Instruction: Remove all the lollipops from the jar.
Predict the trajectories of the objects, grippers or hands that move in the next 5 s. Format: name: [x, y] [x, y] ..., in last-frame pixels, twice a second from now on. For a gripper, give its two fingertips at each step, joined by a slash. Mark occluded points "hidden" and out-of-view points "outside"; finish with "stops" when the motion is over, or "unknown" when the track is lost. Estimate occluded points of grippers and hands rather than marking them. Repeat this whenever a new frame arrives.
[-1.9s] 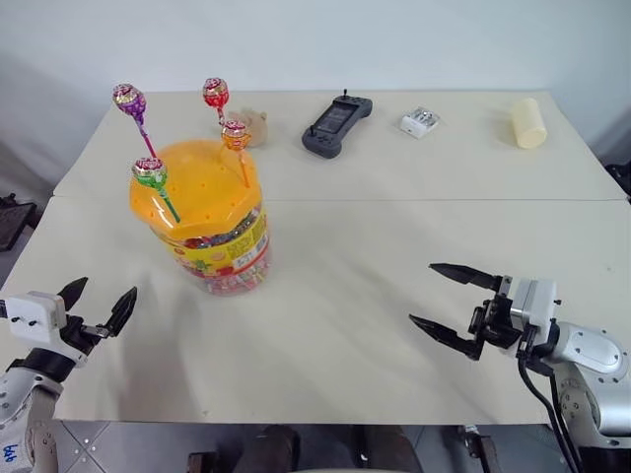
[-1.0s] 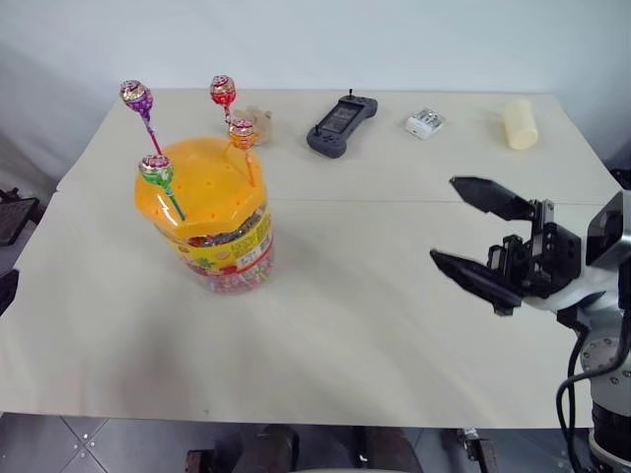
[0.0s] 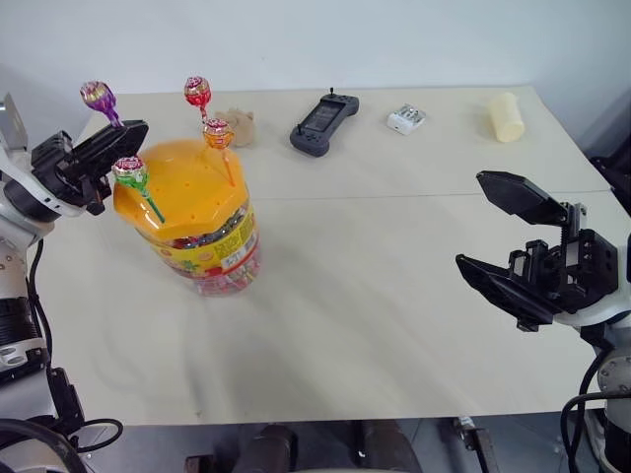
purple lollipop: [104, 108] [12, 72] [27, 266] [64, 309] hidden hidden hidden hidden [80, 281] [80, 281] [90, 274]
green lollipop: [136, 182] [128, 183] [148, 178] [149, 179] [165, 157] [179, 160] [175, 178] [174, 181] [96, 145] [11, 248] [59, 321]
orange lollipop: [221, 144] [211, 145] [229, 143] [230, 142] [244, 127] [251, 125] [245, 133] [242, 134] [234, 136] [230, 137] [244, 135]
red lollipop: [200, 102] [193, 102] [212, 100] [213, 100] [218, 92] [214, 93] [207, 98] [204, 99] [195, 100] [188, 101] [204, 99]
candy jar with orange lid: [192, 214] [186, 215] [199, 212] [201, 212] [203, 208] [205, 209] [206, 213] [204, 214] [197, 216] [193, 217] [204, 214]
left gripper: [141, 121]/[148, 126] [15, 32]/[21, 35] [33, 256]/[38, 259] [23, 312]/[42, 320] [107, 236]/[126, 265] [163, 211]/[173, 251] [161, 202]/[173, 245] [180, 196]/[188, 220] [122, 163]/[127, 170] [27, 254]/[33, 257] [45, 335]/[55, 338]
right gripper: [476, 175]/[456, 257] [445, 167]/[435, 253] [390, 233]/[400, 314] [399, 228]/[406, 305] [433, 195]/[428, 277] [438, 195]/[428, 280] [431, 198]/[423, 283] [426, 196]/[421, 282] [417, 196]/[414, 283] [387, 230]/[399, 318] [365, 259]/[390, 341]

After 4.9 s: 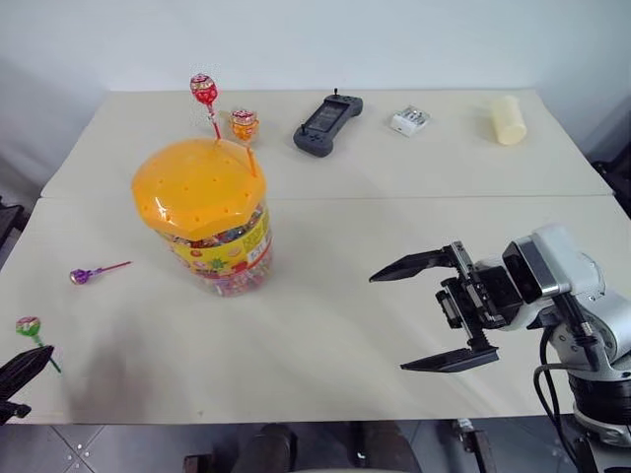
purple lollipop: [92, 273] [81, 279] [68, 287] [56, 295] [60, 293] [63, 292] [61, 293] [54, 296] [46, 302] [40, 307] [38, 308]
green lollipop: [35, 336] [157, 263] hidden hidden hidden hidden hidden hidden hidden hidden hidden
orange lollipop: [246, 135] [232, 136] [211, 138] [195, 137] [240, 66] [379, 193] [460, 268] [458, 267] [453, 266] [447, 264] [446, 264]
red lollipop: [207, 99] [193, 102] [171, 103] [152, 104] [157, 102] [160, 104] [157, 105] [150, 104] [143, 106] [131, 109] [128, 109]
candy jar with orange lid: [206, 214] [196, 217] [181, 220] [168, 223] [171, 222] [174, 221] [173, 222] [167, 223] [160, 226] [152, 228] [150, 229]
left gripper: [49, 346]/[54, 348] [30, 290]/[59, 299] [38, 254]/[67, 274] [45, 225]/[73, 254] [45, 221]/[72, 250] [111, 255]/[129, 302] [95, 256]/[117, 301] [19, 236]/[46, 262] [0, 233]/[25, 253] [0, 228]/[29, 249] [0, 227]/[30, 250]
right gripper: [369, 280]/[400, 367] [352, 177]/[347, 237] [276, 159]/[265, 198] [210, 149]/[201, 165] [237, 93]/[229, 102] [386, 203]/[381, 213] [435, 220]/[430, 240] [278, 142]/[262, 171] [157, 115]/[134, 137] [146, 114]/[138, 121] [139, 118]/[119, 140]

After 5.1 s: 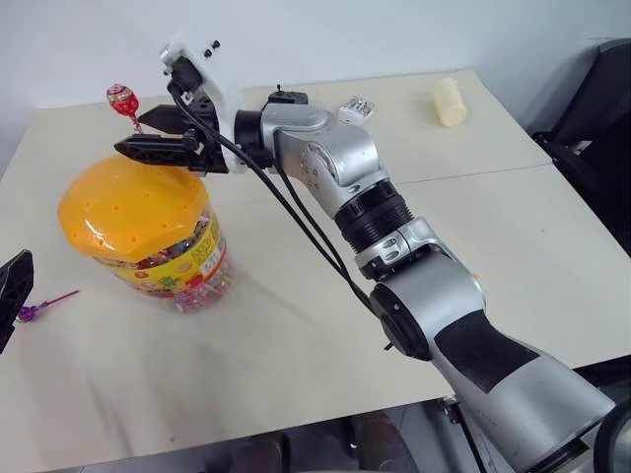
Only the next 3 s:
purple lollipop: [38, 308] [39, 308] [40, 307] [55, 296] [60, 292] stops
orange lollipop: [446, 264] hidden hidden [462, 267] [461, 270] [460, 273] [459, 275]
red lollipop: [128, 109] [128, 108] [123, 86] [274, 61] [368, 130] [438, 222] [479, 277]
candy jar with orange lid: [150, 229] [151, 229] [151, 228] [167, 222] [173, 220] stops
left gripper: [0, 228]/[31, 250] [0, 224]/[35, 246] [0, 221]/[34, 244] [80, 229]/[107, 275] [109, 246]/[134, 292] [121, 263]/[145, 303] [115, 276]/[141, 307]
right gripper: [138, 119]/[114, 146] [144, 102]/[122, 124] [128, 85]/[120, 94] [276, 63]/[270, 70] [366, 111]/[355, 129] [432, 177]/[415, 209] [447, 210]/[430, 254]

